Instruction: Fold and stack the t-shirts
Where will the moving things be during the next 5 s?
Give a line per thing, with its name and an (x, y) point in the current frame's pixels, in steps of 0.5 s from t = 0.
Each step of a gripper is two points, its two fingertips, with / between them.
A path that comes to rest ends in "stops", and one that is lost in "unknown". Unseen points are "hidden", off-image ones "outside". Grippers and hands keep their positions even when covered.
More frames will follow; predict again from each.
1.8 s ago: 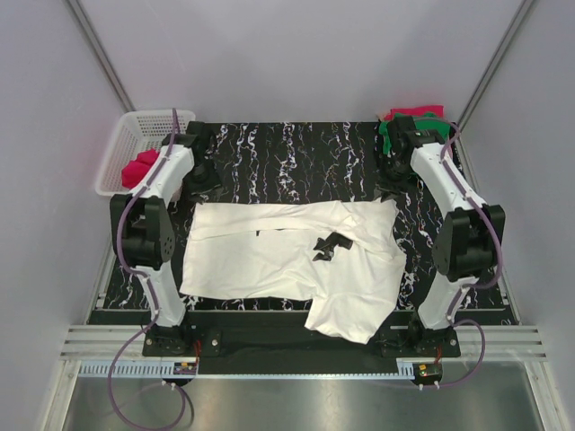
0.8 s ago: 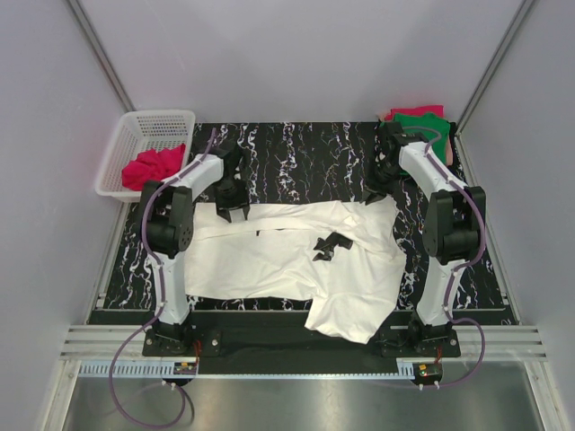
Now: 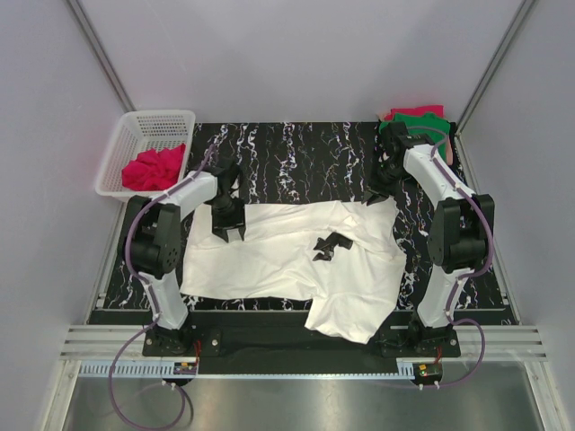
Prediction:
robot's left gripper: (229, 241)/(243, 239) (241, 211)/(254, 209) (261, 213)/(274, 212) (249, 220)/(262, 219) (245, 222)/(258, 220) (244, 224)/(257, 222) stops
robot's right gripper: (362, 202)/(366, 203) (364, 199)/(367, 201) (363, 204)/(367, 206) (379, 213)/(386, 216) (390, 218)/(398, 221) (386, 216)/(396, 221) (385, 214)/(394, 218) (384, 209)/(394, 212) (383, 209)/(393, 213) (389, 212)/(389, 212) (390, 213)/(390, 213)

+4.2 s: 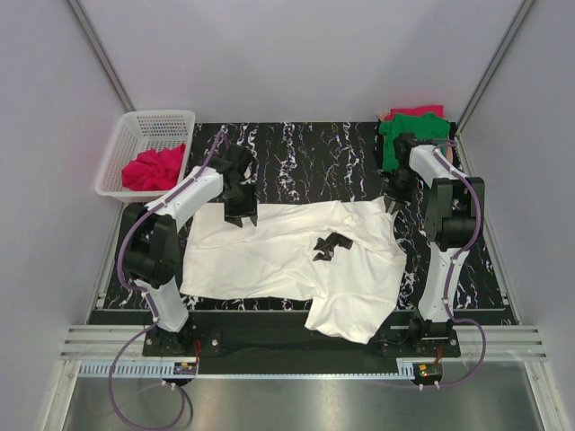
robot's right gripper: (387, 211)/(391, 213) (389, 212)/(389, 212) (392, 210)/(392, 210) (394, 210)/(394, 210) (390, 212)/(394, 213) (370, 213)/(375, 215) (355, 214)/(363, 217) (346, 212)/(354, 216) (342, 216)/(351, 219) (343, 220)/(352, 224) (348, 226)/(348, 226)

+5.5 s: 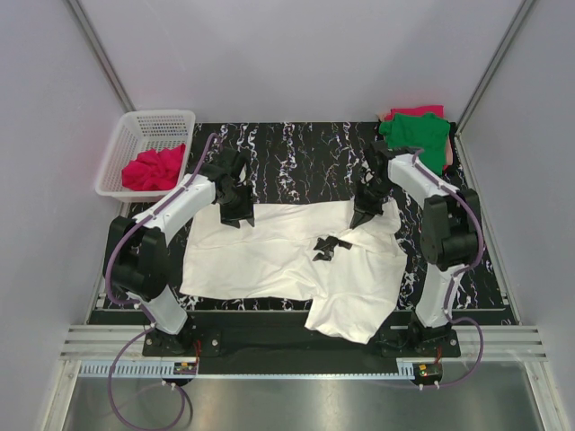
robot's left gripper: (240, 226)/(253, 224) (238, 229)/(250, 227) (231, 234)/(244, 232) (228, 233)/(241, 230) (224, 212)/(237, 209) (212, 214)/(226, 209) (208, 216)/(224, 212) (210, 216)/(224, 212) (215, 216)/(215, 216) (214, 216)/(214, 216) (210, 201)/(221, 198)
robot's right gripper: (351, 227)/(351, 227) (334, 260)/(334, 260) (327, 272)/(331, 272) (349, 220)/(349, 220) (359, 196)/(359, 196) (368, 204)/(370, 204) (370, 211)/(375, 213) (374, 214)/(374, 214) (384, 210)/(384, 210) (392, 213)/(392, 213) (392, 212)/(392, 212)

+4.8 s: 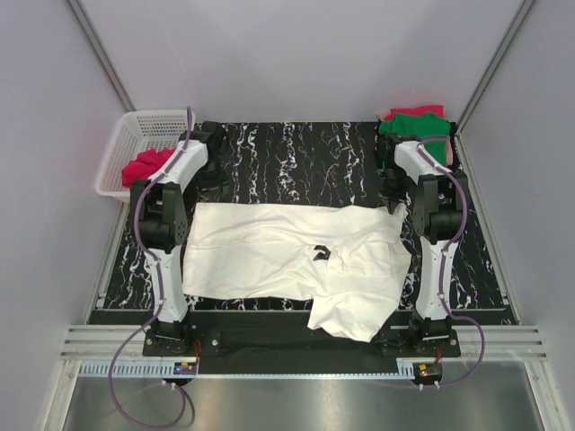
white t-shirt: (302, 260) (302, 260) (302, 260) (302, 259) (303, 258) (307, 251) (309, 243) stops
robot's left gripper: (211, 200)/(221, 196) (209, 215)/(220, 212) (212, 215)/(215, 214) (213, 215)/(213, 215) (208, 210)/(208, 210) (208, 204)/(208, 204) (210, 197)/(210, 197) (210, 195)/(210, 195) (208, 195)/(210, 194) (203, 195)/(205, 194) (214, 217)/(220, 215)
robot's right gripper: (392, 213)/(392, 213) (392, 210)/(392, 210) (392, 207)/(392, 207) (393, 213)/(393, 213) (397, 212)/(397, 212) (400, 204)/(400, 204) (398, 193)/(398, 193) (397, 190)/(397, 190) (397, 188)/(400, 190) (406, 167)/(410, 168) (388, 209)/(392, 211)

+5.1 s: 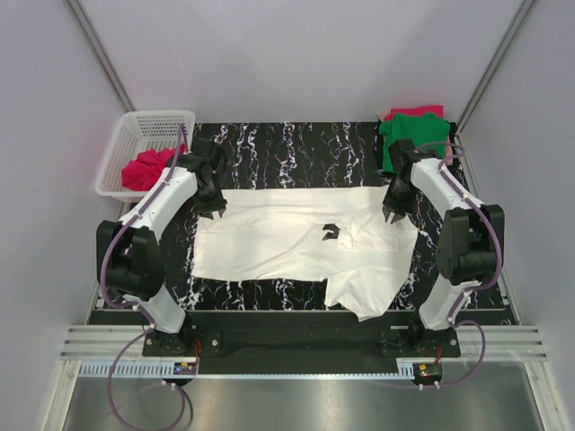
robot's right gripper: (387, 219)/(391, 221) (395, 237)/(400, 239) (397, 246)/(407, 250) (394, 248)/(403, 251) (396, 249)/(398, 250) (402, 247)/(402, 247) (403, 256)/(403, 256) (400, 254)/(406, 257) stops

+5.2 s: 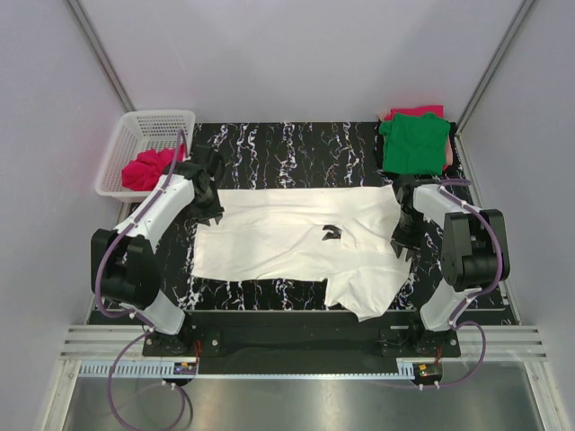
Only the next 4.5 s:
robot's right gripper: (399, 256)/(407, 260) (392, 251)/(407, 257) (383, 238)/(408, 254) (387, 245)/(410, 260) (393, 245)/(409, 255) (396, 249)/(405, 255) stops

